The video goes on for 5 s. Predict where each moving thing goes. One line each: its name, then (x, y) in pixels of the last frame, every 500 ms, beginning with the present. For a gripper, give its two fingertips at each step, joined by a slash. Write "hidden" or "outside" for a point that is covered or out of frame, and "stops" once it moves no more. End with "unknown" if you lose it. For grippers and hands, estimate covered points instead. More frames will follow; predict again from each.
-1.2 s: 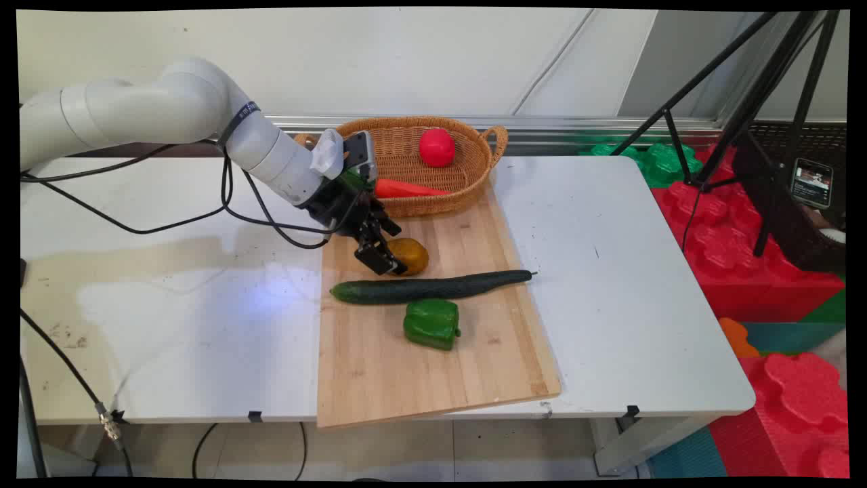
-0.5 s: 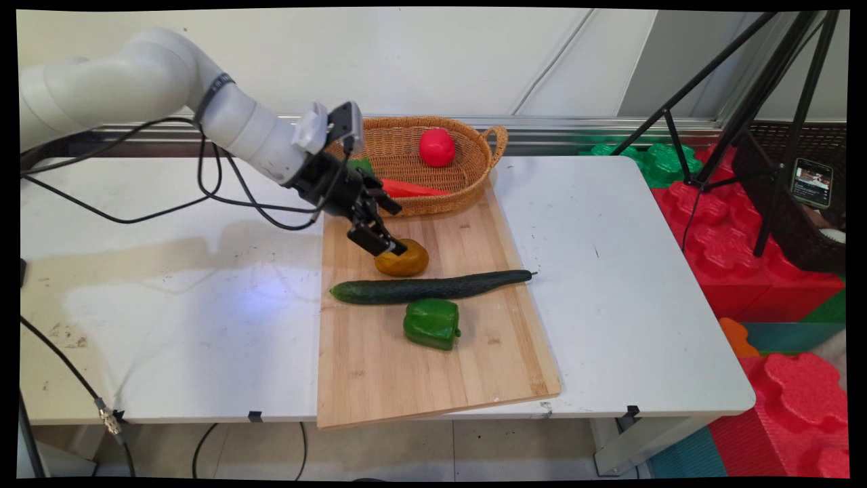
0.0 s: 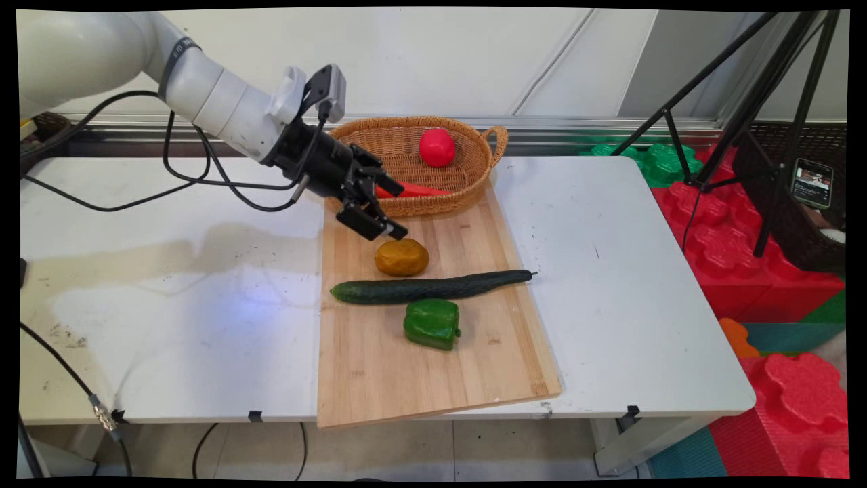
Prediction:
long dark green cucumber: (432, 289) (432, 289) (432, 289) (432, 289) (432, 289) (431, 284) (433, 280) (431, 265) (419, 237) (399, 188) (393, 159)
black robot gripper: (404, 233)/(401, 190) (436, 243)/(432, 199) (461, 274)/(455, 230) (468, 286)/(466, 244) (476, 293)/(475, 251) (482, 289)/(481, 264) (485, 281)/(484, 264) (486, 262)/(484, 245) (476, 230)/(473, 211) (449, 179)/(448, 159) (440, 150)/(440, 131)

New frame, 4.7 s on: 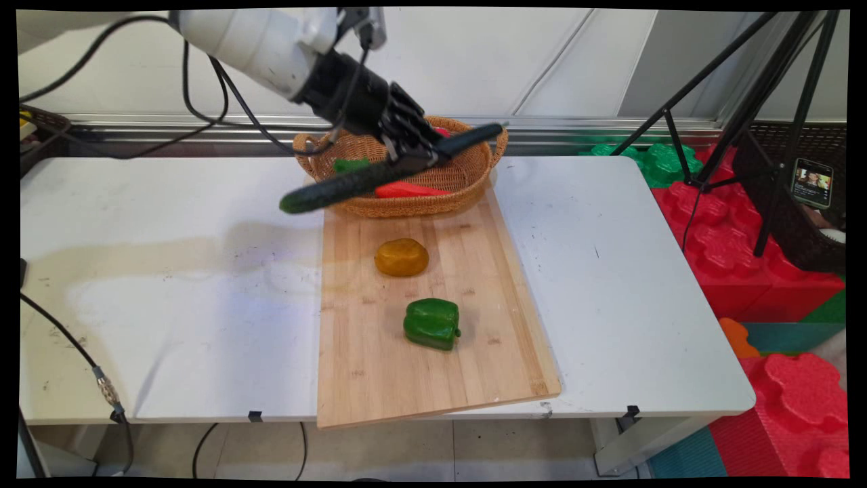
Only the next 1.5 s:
long dark green cucumber: (392, 169) (394, 154) (396, 138) (397, 127)
black robot gripper: (439, 160)/(439, 140) (440, 146)/(440, 126) (441, 131)/(442, 113) (442, 122)/(443, 104)

